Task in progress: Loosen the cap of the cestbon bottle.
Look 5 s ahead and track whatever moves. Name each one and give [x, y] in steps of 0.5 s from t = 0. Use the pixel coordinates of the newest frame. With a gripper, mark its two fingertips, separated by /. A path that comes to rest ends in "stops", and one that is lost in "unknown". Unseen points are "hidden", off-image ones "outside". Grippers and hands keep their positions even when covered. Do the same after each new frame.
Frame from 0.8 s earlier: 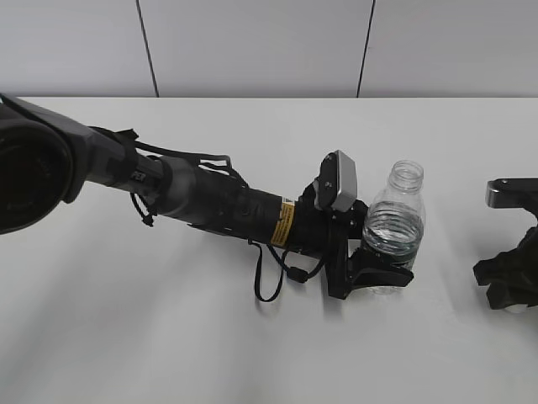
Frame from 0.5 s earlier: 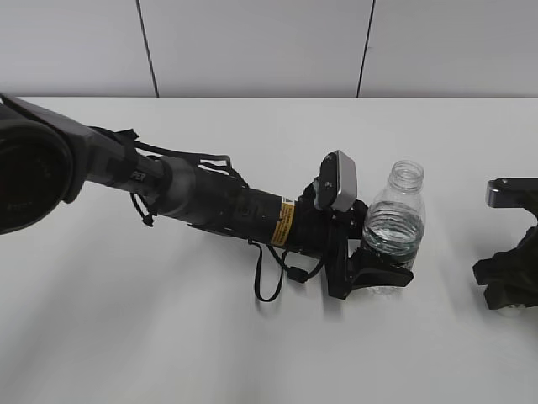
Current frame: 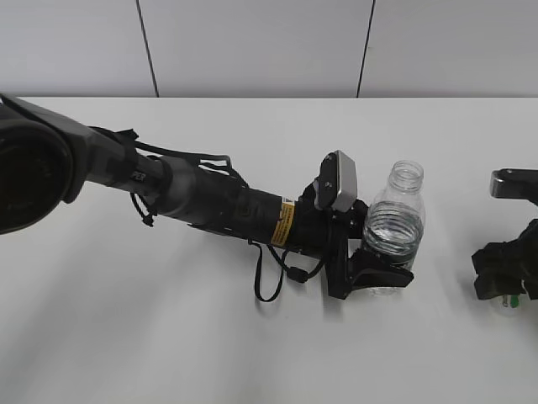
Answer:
robot's left gripper: [415, 244]/[421, 280] [414, 245]/[420, 287] [380, 252]/[383, 290] [342, 228]/[342, 263] [308, 155]/[320, 189] [253, 124]/[279, 154] [214, 122]/[253, 143] [164, 117]/[214, 134] [40, 95]/[99, 115] outside outside
robot's right gripper: [483, 298]/[526, 297] [487, 276]/[530, 276] [487, 271]/[531, 271] [487, 271]/[530, 271] [486, 270]/[530, 271] [491, 257]/[536, 259] [499, 234]/outside [516, 257]/outside outside outside outside

